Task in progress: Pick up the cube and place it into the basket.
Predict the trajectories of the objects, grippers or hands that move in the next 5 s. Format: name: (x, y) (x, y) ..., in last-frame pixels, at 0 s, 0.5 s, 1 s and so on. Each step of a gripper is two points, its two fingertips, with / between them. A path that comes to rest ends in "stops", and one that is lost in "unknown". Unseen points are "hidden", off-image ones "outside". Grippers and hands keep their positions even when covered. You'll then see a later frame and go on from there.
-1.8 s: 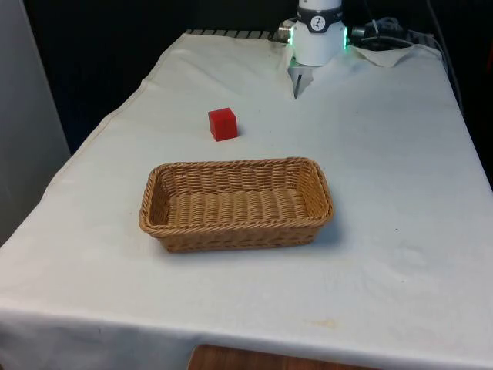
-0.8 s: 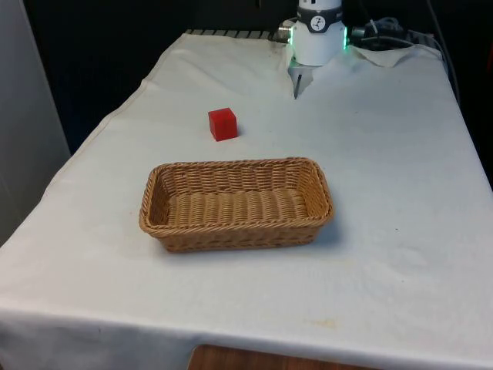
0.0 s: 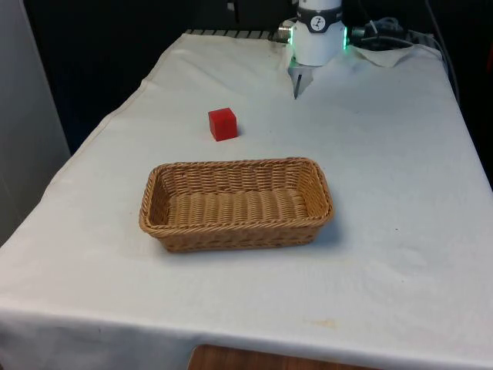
black robot gripper: (236, 22)/(293, 15) (223, 31)/(275, 23) (212, 37)/(263, 29) (207, 47)/(257, 40) (207, 61)/(254, 55) (207, 77)/(252, 71) (207, 92)/(250, 87) (203, 103)/(245, 99) (197, 110)/(239, 107) (196, 118)/(237, 115) (198, 121)/(235, 118)

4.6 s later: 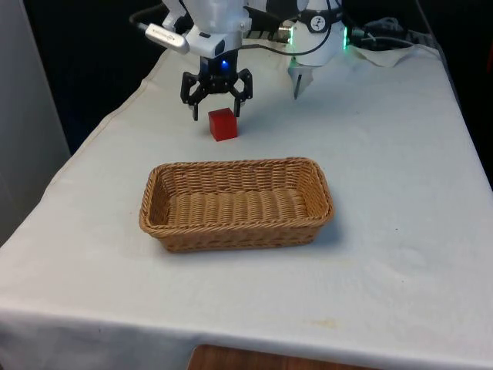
red cube: (223, 124) (221, 123) (220, 122) (218, 120) (215, 111) (213, 107) (211, 106) (209, 118) (212, 147) (219, 176) (226, 194)
black robot gripper: (196, 119)/(236, 116) (198, 121)/(235, 118) (201, 123)/(233, 119) (204, 124)/(232, 121) (200, 115)/(230, 112) (197, 112)/(229, 109) (194, 110)/(228, 107) (191, 123)/(227, 120) (195, 152)/(231, 149) (201, 181)/(237, 178) (206, 196)/(247, 193)

